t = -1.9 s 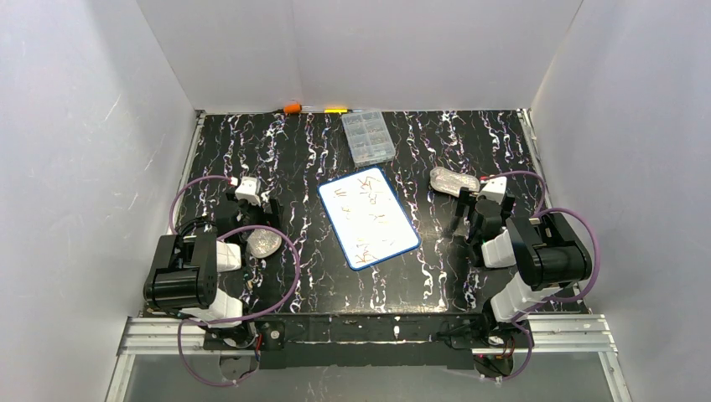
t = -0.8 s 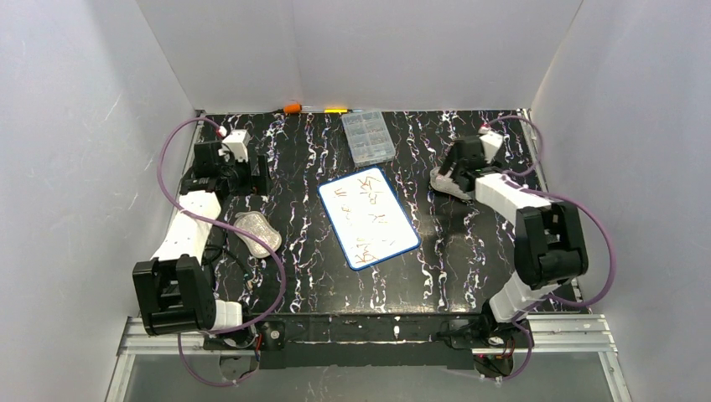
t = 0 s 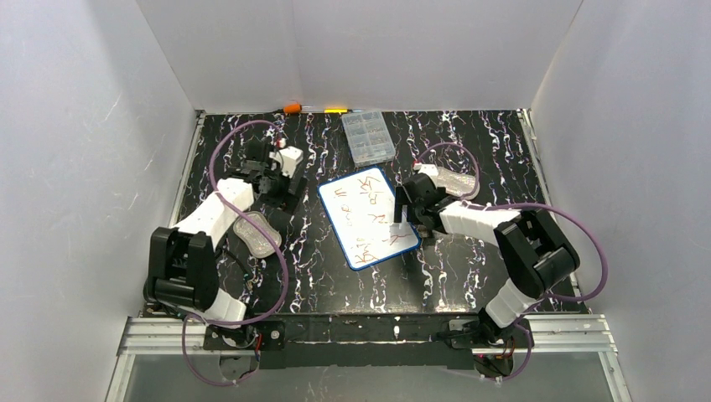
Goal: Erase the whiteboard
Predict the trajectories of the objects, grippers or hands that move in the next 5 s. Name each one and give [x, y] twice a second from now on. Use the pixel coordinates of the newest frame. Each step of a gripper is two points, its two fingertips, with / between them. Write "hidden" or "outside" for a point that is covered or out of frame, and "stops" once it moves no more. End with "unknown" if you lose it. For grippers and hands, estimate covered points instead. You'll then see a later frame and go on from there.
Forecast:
blue-framed whiteboard: [369, 218] [349, 227] [340, 231] [343, 231] [358, 227] [360, 227] [360, 227] [360, 227] [360, 227] [360, 227] [366, 232]
left gripper: [294, 212]/[271, 204] [306, 206]/[285, 197] [310, 202]/[291, 190] [320, 200]/[302, 188] [341, 205]/[322, 191] [306, 169]/[283, 162] [297, 209]/[273, 203] [297, 222]/[273, 216] [301, 228]/[279, 221] [303, 228]/[286, 221] [317, 226]/[301, 217]
right gripper: [397, 222]/[423, 232] [369, 263]/[378, 278] [358, 280]/[362, 299] [350, 285]/[356, 307] [324, 290]/[333, 308] [369, 228]/[394, 235] [402, 188]/[421, 205] [418, 179]/[425, 202] [413, 187]/[423, 207] [399, 208]/[414, 221] [411, 235]/[425, 250]

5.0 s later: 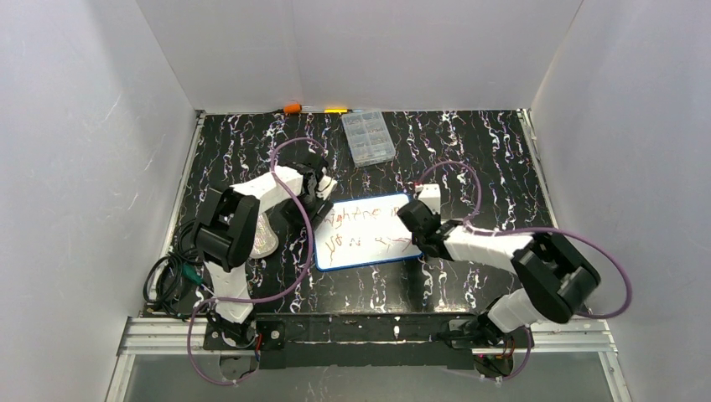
blue-framed whiteboard: [366, 232] [373, 234] [372, 234] [368, 234] [367, 234] [367, 234] [367, 234] [367, 234] [382, 233] [379, 238] [375, 241]
grey oval eraser pad: hidden hidden [417, 218] [392, 219] [404, 215] [409, 213] [394, 216] [380, 216] [385, 218] [378, 224] [385, 231]
left gripper: [317, 227]/[301, 217] [318, 216]/[304, 208] [314, 226]/[303, 219] [316, 229]/[307, 223] [316, 227]/[308, 221] [315, 225]/[308, 219] [315, 222]/[308, 218] [315, 221]/[308, 217] [314, 218]/[306, 214] [319, 222]/[311, 218] [324, 225]/[315, 221]
right gripper: [411, 235]/[425, 250] [419, 231]/[431, 247] [395, 211]/[417, 216] [374, 213]/[394, 216] [386, 207]/[405, 211] [393, 206]/[412, 211] [377, 209]/[396, 214] [364, 209]/[383, 214] [369, 211]/[388, 217] [362, 217]/[381, 223] [368, 223]/[387, 228]

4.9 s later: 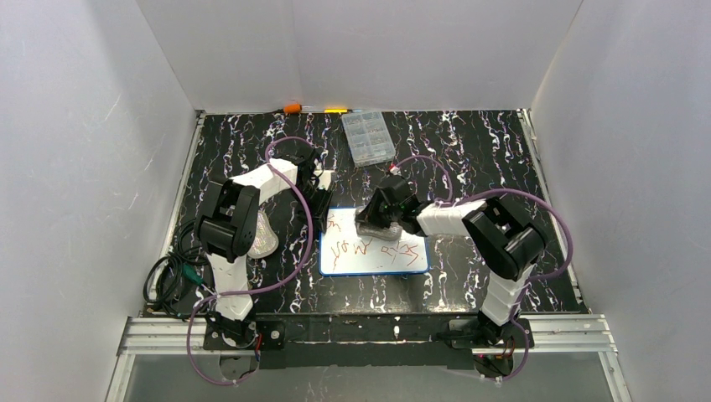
grey oval eraser pad: [379, 228] [425, 248] [441, 257] [439, 258] [422, 253] [393, 243] [410, 261] [388, 256] [421, 265] [422, 267] [436, 265]
left gripper: [323, 227]/[314, 222] [326, 218]/[317, 215] stops
right gripper: [362, 220]/[381, 225] [408, 241]/[427, 246] [423, 250]/[442, 255] [422, 250]/[441, 256] [405, 243]/[424, 249] [377, 234]/[395, 240] [394, 253]/[413, 258] [372, 248]/[391, 253] [405, 258]/[423, 262] [405, 258]/[424, 263] [419, 256]/[438, 262]

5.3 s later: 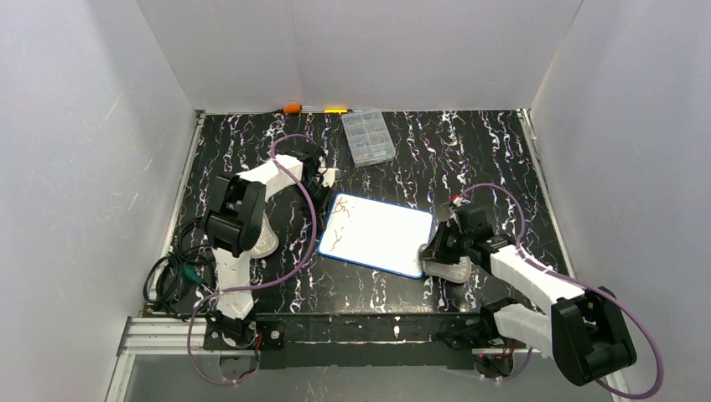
grey oval eraser pad: [444, 264] [420, 259] [422, 249] [413, 246] [376, 238] [404, 232] [352, 239] [385, 240] [373, 247] [357, 244] [369, 229]
right gripper: [428, 254]/[447, 261] [404, 250]/[423, 256] [408, 238]/[427, 245] [398, 236]/[417, 242] [360, 231]/[379, 235] [388, 223]/[407, 230] [336, 232]/[355, 236] [370, 232]/[389, 238] [357, 241]/[376, 245] [341, 237]/[360, 242] [353, 220]/[372, 225]

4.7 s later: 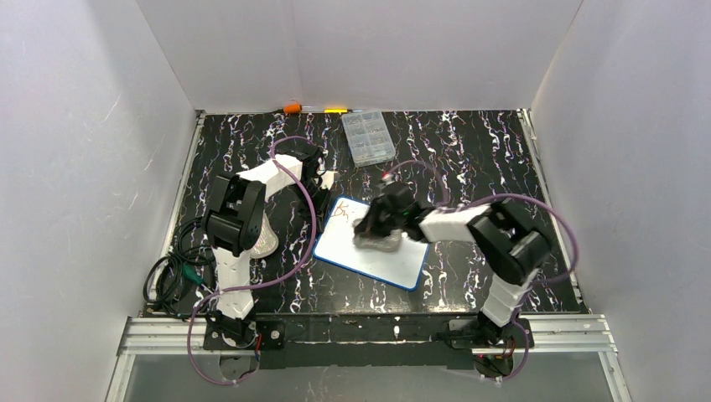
grey oval eraser pad: [378, 237] [363, 224] [384, 213] [355, 208] [370, 215] [393, 226] [409, 240] [401, 241] [375, 232] [391, 231] [397, 224]
right gripper: [361, 228]/[380, 233] [348, 215]/[366, 220] [368, 202]/[387, 209] [339, 201]/[358, 206] [354, 206]/[373, 212] [377, 216]/[396, 222] [393, 230]/[412, 236] [385, 232]/[404, 238] [358, 224]/[377, 229] [375, 222]/[394, 227] [381, 215]/[400, 221]

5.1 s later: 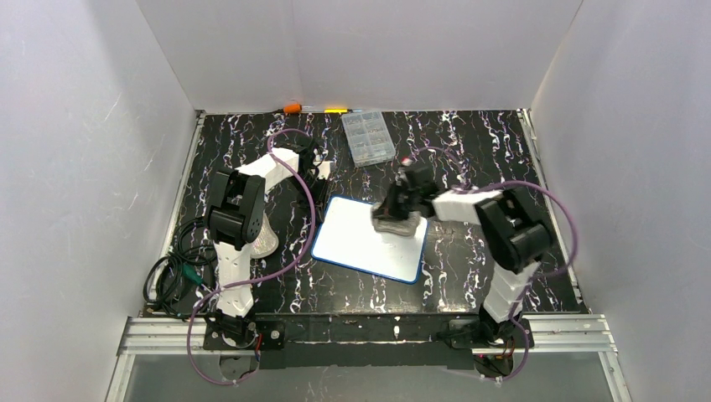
grey oval eraser pad: [396, 221] [421, 229] [385, 215] [426, 208] [440, 209] [441, 209] [441, 211] hidden hidden hidden hidden
left gripper: [325, 210]/[317, 205] [325, 210]/[317, 205] [326, 210]/[317, 205] [326, 210]/[317, 205] [320, 248]/[303, 227] [316, 268]/[308, 250] [315, 241]/[308, 224] [326, 225]/[317, 210] [325, 247]/[315, 231] [327, 247]/[316, 231] [332, 243]/[320, 228]
right gripper: [380, 212]/[399, 218] [405, 219]/[424, 225] [369, 205]/[388, 211] [412, 195]/[431, 202] [419, 187]/[446, 204] [388, 179]/[417, 188] [380, 202]/[410, 207] [388, 223]/[417, 234] stops

